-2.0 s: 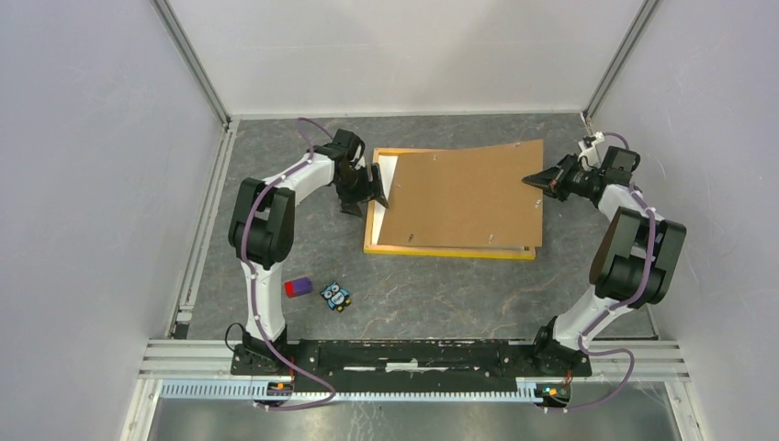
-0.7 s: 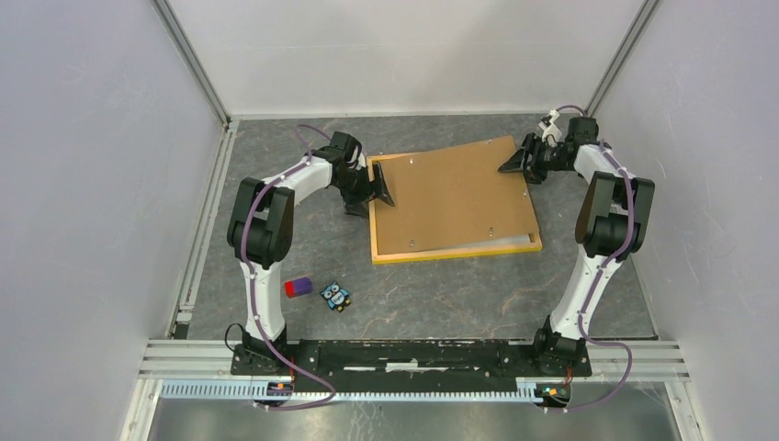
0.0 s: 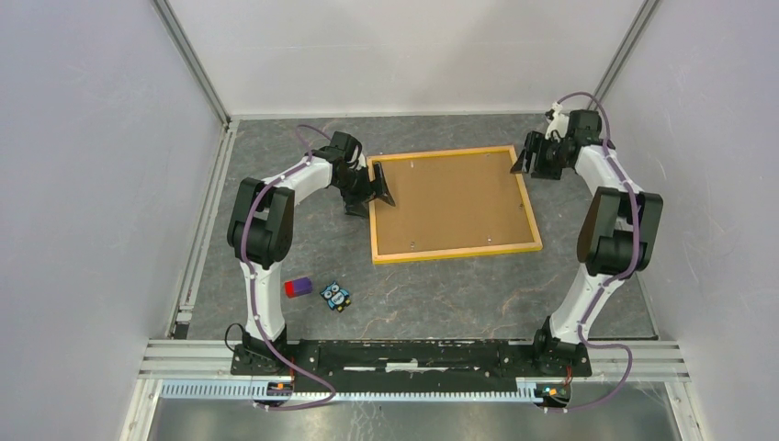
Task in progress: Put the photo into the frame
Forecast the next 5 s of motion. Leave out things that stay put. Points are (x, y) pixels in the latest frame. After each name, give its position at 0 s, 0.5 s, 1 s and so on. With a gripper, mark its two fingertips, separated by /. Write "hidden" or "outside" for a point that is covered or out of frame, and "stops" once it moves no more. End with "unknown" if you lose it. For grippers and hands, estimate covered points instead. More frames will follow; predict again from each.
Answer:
yellow wooden picture frame: (453, 202) (453, 202) (458, 203) (459, 207) (454, 213) (452, 214) (452, 214) (452, 214) (452, 214) (449, 223) (446, 212)
brown backing board: (453, 202) (453, 202) (458, 203) (459, 207) (454, 213) (452, 214) (452, 214) (452, 214) (452, 214) (449, 223) (446, 212)
robot's left gripper: (371, 215)/(394, 204) (371, 217)/(392, 207) (387, 232)/(394, 229) (385, 239)/(390, 237) (376, 241)/(381, 239) (374, 240)/(380, 238) (375, 241)/(380, 239) (375, 241)/(380, 239) (375, 241)/(380, 239) (367, 234)/(375, 230) (355, 209)/(382, 198)
robot's right gripper: (513, 171)/(532, 175) (500, 208)/(521, 209) (455, 232)/(478, 224) (467, 227)/(498, 221) (529, 217)/(558, 222) (524, 213)/(549, 221) (525, 211)/(542, 216) (529, 211)/(537, 214) (520, 217)/(539, 222) (513, 247)/(532, 251) (498, 254)/(521, 259)

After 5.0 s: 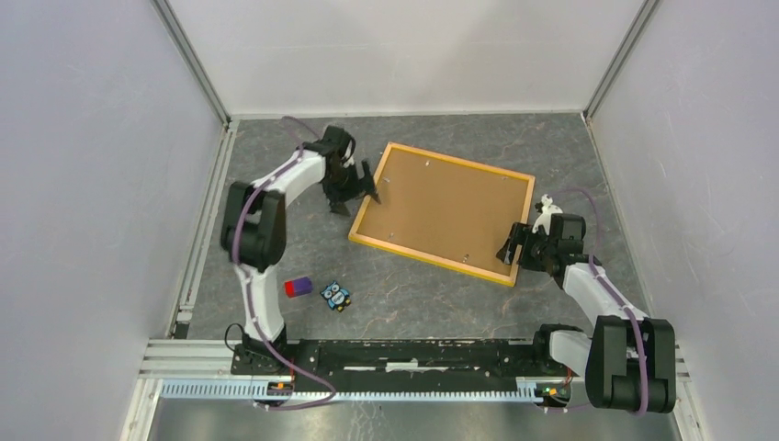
yellow wooden picture frame: (446, 211) (446, 211) (446, 211) (445, 210) (439, 207) (430, 218) (431, 229) (431, 231) stops
brown backing board: (446, 211) (446, 211) (446, 211) (445, 210) (439, 207) (430, 218) (431, 229) (431, 231) stops
robot's left gripper: (352, 214)/(380, 203) (393, 284)/(415, 262) (430, 275)/(442, 251) (432, 263)/(436, 255) (408, 249)/(411, 246) (383, 249)/(387, 248) (373, 251)/(377, 250) (369, 252)/(379, 250) (363, 248)/(371, 248) stops
robot's right gripper: (498, 254)/(521, 259) (496, 253)/(524, 259) (504, 256)/(533, 263) (504, 254)/(533, 261) (512, 246)/(543, 253) (503, 248)/(533, 252) (495, 247)/(520, 249) (490, 260)/(511, 260) (496, 255)/(519, 255) (490, 258)/(513, 254) (490, 263)/(510, 259)

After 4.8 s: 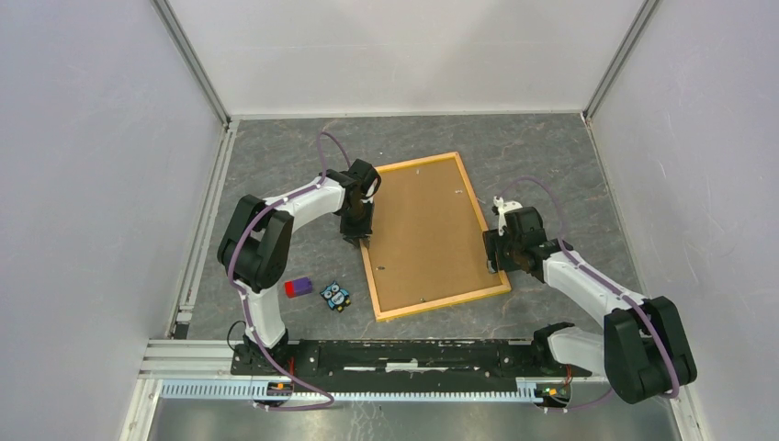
robot's left gripper: (360, 245)/(366, 245) (360, 245)/(366, 245) (360, 245)/(366, 245) (360, 241)/(366, 241) (360, 236)/(366, 236) (368, 235)/(374, 236) (373, 237)/(379, 238) stops
robot's right gripper: (489, 264)/(510, 259) (490, 260)/(507, 256) (492, 258)/(500, 256) (494, 257)/(499, 256) (489, 248)/(505, 246) (481, 208)/(506, 208) (480, 196)/(504, 196) (481, 199)/(504, 199) (481, 196)/(501, 196) (483, 194)/(499, 194) (488, 192)/(497, 193)

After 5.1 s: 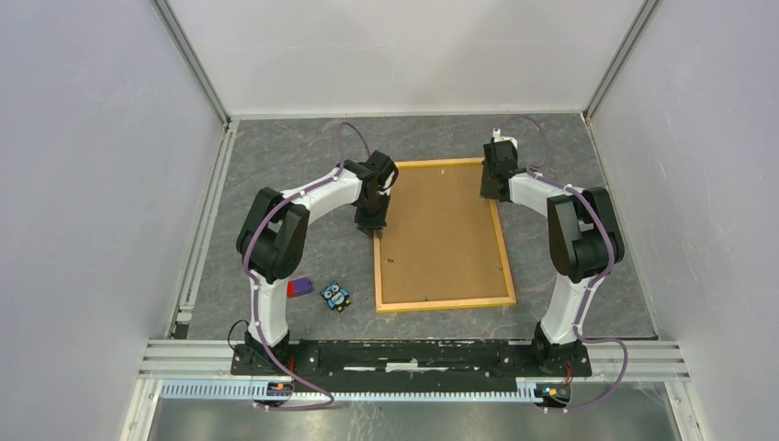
yellow wooden picture frame: (439, 231) (439, 231) (438, 235) (442, 232) (453, 223) (461, 212) (461, 212) (457, 215) (444, 224) (442, 248) (438, 251)
brown backing board: (439, 231) (439, 231) (438, 235) (442, 232) (453, 223) (461, 212) (461, 212) (457, 215) (444, 224) (442, 248) (438, 251)
robot's left gripper: (375, 237)/(381, 237) (375, 237)/(381, 237) (373, 237)/(378, 237) (373, 236)/(379, 236) (360, 208)/(387, 212) (372, 250)/(398, 243) (404, 279)/(419, 263) (413, 267)/(417, 262) (370, 250)/(375, 249) (357, 242)/(361, 244) (356, 236)/(360, 237)
robot's right gripper: (490, 192)/(497, 193) (492, 192)/(497, 193) (494, 212)/(514, 214) (499, 227)/(501, 228) (522, 232)/(522, 232) (496, 224)/(516, 247) (495, 229)/(522, 240) (495, 244)/(524, 252) (507, 222)/(540, 226) (508, 240)/(540, 244) (511, 248)/(543, 252)

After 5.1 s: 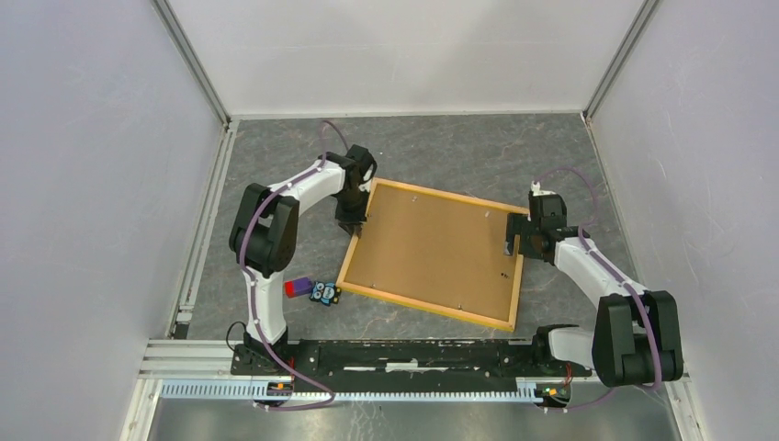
robot's right gripper: (511, 249)/(543, 252) (495, 255)/(524, 253) (500, 267)/(527, 267) (500, 268)/(524, 268) (500, 266)/(520, 266) (502, 264)/(517, 265) (505, 264)/(516, 266) (510, 264)/(518, 266) (514, 264)/(519, 266) (513, 266)/(533, 271) (521, 268)/(525, 270)

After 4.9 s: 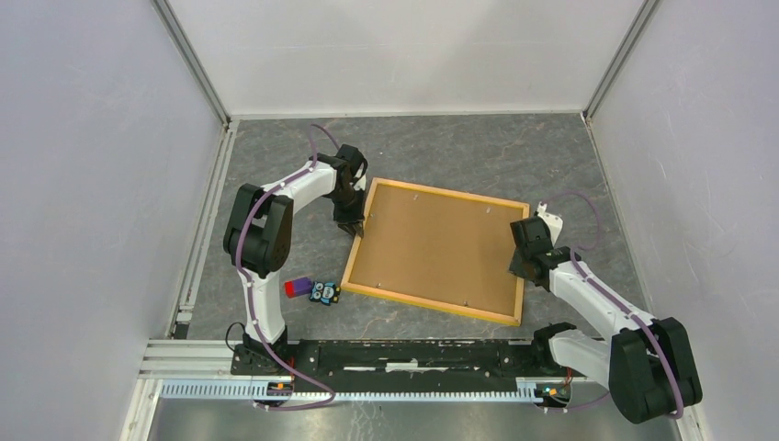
yellow wooden picture frame: (439, 249) (443, 248) (453, 233) (455, 229) (455, 228) (453, 227) (436, 219) (430, 242) stops
brown backing board: (439, 249) (443, 248) (453, 233) (455, 229) (455, 228) (453, 227) (436, 219) (430, 242) stops
robot's left gripper: (359, 236)/(363, 236) (359, 236)/(363, 236) (364, 205)/(383, 202) (379, 251)/(405, 239) (423, 295)/(439, 271) (440, 281)/(442, 277) (392, 252)/(395, 249) (367, 244)/(371, 244) stops
robot's right gripper: (518, 268)/(527, 271) (516, 265)/(530, 270) (503, 254)/(534, 258) (501, 241)/(532, 244) (504, 242)/(536, 244) (504, 243)/(536, 246) (504, 245)/(536, 248) (504, 250)/(535, 253) (485, 269)/(513, 266) (479, 277)/(502, 272) (483, 279)/(503, 275)

